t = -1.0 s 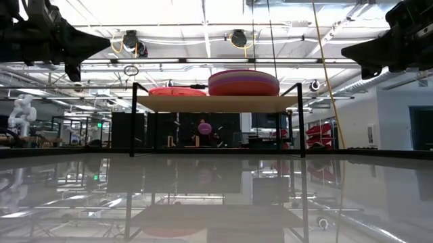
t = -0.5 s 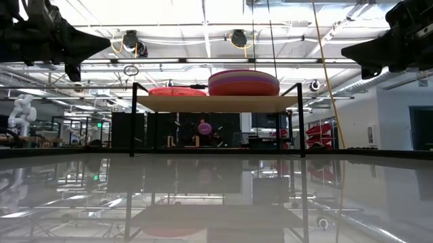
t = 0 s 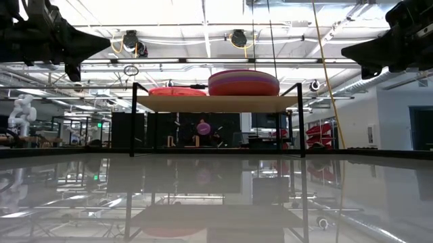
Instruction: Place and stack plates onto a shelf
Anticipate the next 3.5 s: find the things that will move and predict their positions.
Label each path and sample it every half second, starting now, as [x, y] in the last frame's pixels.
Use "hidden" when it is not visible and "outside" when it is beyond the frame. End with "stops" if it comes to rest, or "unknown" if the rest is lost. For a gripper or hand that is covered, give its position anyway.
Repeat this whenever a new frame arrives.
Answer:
purple plate: [204, 128] [203, 128] [200, 128] [194, 129] [187, 135] [181, 141] stops

